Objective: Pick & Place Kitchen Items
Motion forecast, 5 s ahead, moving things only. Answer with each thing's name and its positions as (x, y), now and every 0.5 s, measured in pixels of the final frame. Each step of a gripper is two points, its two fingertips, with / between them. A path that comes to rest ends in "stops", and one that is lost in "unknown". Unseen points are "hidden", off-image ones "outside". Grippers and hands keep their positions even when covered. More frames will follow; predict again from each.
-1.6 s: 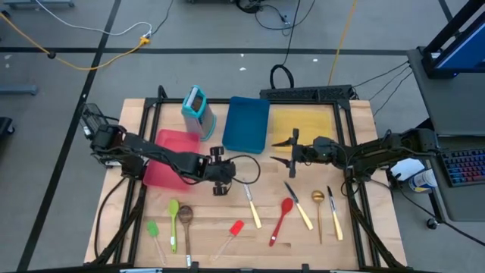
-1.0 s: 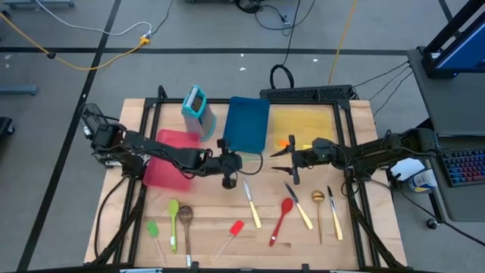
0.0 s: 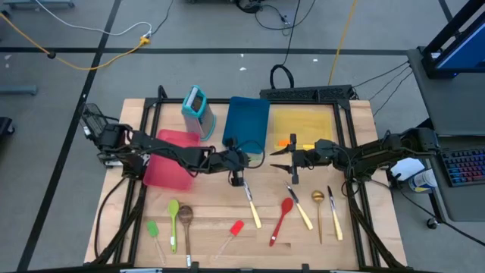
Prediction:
green brush with clear handle: (259, 160) (261, 160) (262, 160) (262, 160) (262, 160) (262, 160) (262, 160) (263, 156) (278, 136) (291, 124) (296, 124)
robot's right gripper: (270, 163)/(270, 154) (271, 165)/(270, 156) (270, 162)/(270, 159) (270, 161)/(270, 160) (270, 161)/(270, 160) (270, 161)/(270, 160) (270, 161)/(270, 161) (270, 160)/(270, 159) (274, 142)/(274, 142) (295, 116)/(295, 116) (291, 124)/(291, 123)

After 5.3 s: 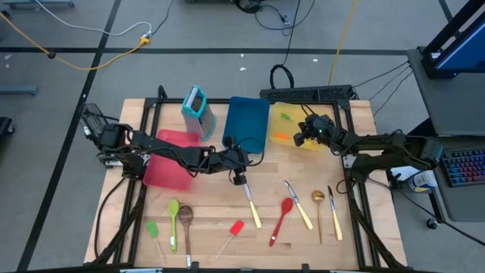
robot's left gripper: (251, 153)/(253, 160) (251, 153)/(253, 160) (251, 156)/(253, 163) (247, 166)/(250, 172) (244, 188)/(247, 197) (248, 204)/(253, 214) (241, 217)/(247, 228) (235, 218)/(242, 233) (231, 220)/(236, 232) (234, 225)/(235, 226) (251, 205)/(251, 205)
robot's right gripper: (299, 123)/(300, 122) (299, 123)/(303, 121) (292, 121)/(296, 117) (279, 130)/(283, 122) (276, 151)/(278, 142) (278, 178)/(278, 168) (283, 196)/(280, 186) stops

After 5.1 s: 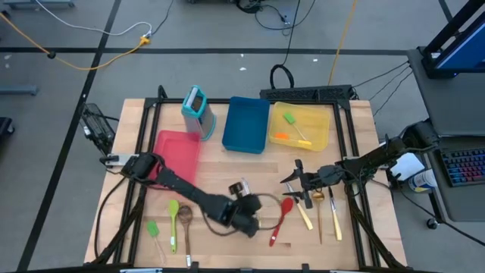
robot's left gripper: (257, 200)/(258, 201) (288, 184)/(288, 185) (291, 181)/(291, 182) (291, 181)/(291, 183) (290, 182)/(291, 184) (286, 178)/(289, 186) (272, 187)/(276, 195) (273, 183)/(276, 191) (274, 184)/(277, 192) (275, 184)/(278, 191) (276, 187)/(276, 188)
robot's right gripper: (282, 194)/(280, 184) (282, 194)/(280, 183) (279, 192)/(277, 182) (277, 187)/(276, 186) (277, 186)/(276, 185) (276, 184)/(276, 183) (281, 178)/(281, 177) (282, 184)/(282, 182) (281, 183)/(281, 181) (283, 187)/(283, 186) (283, 188)/(282, 185)

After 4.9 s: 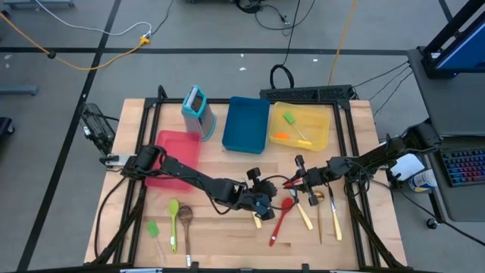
robot's left gripper: (276, 187)/(277, 188) (276, 188)/(276, 188) (274, 190)/(274, 191) (277, 186)/(277, 186) (280, 184)/(280, 184) (276, 186)/(277, 186) (274, 187)/(274, 188) (271, 190)/(272, 190) (267, 190)/(267, 191) (271, 191)/(271, 191) (271, 189)/(272, 190)

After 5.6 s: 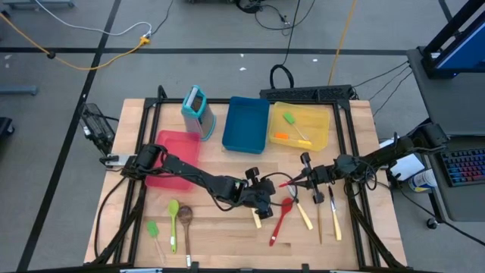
red spatula with clear handle: (274, 189) (274, 188) (274, 182) (279, 161) (296, 129) (298, 127) stops
robot's left gripper: (274, 187)/(274, 188) (275, 185)/(275, 186) (278, 180)/(279, 185) (274, 186)/(276, 192) (269, 191)/(271, 198) (268, 191)/(271, 198) (268, 190)/(271, 197) (266, 197)/(269, 204) (237, 219)/(241, 225) (198, 238)/(203, 242) (158, 242)/(165, 244)
robot's right gripper: (288, 184)/(288, 184) (287, 185)/(287, 185) (287, 183)/(287, 183) (288, 162)/(288, 162) (304, 130)/(305, 130) (304, 126)/(305, 126) (309, 129)/(311, 128) (304, 129)/(308, 127) (296, 132)/(299, 129) stops

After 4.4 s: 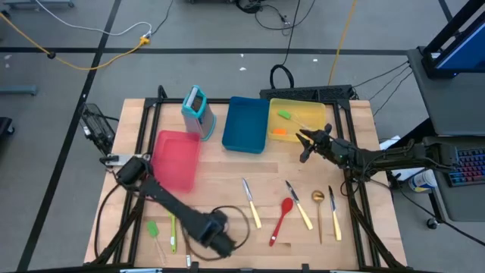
robot's left gripper: (207, 234)/(212, 239) (164, 241)/(170, 244) (151, 239)/(159, 241) (151, 232)/(158, 234) (151, 233)/(158, 235) (146, 240)/(152, 243) (147, 245)/(153, 247) (160, 244)/(161, 245) (168, 239)/(168, 240) (171, 238)/(171, 238) (167, 231)/(168, 231)

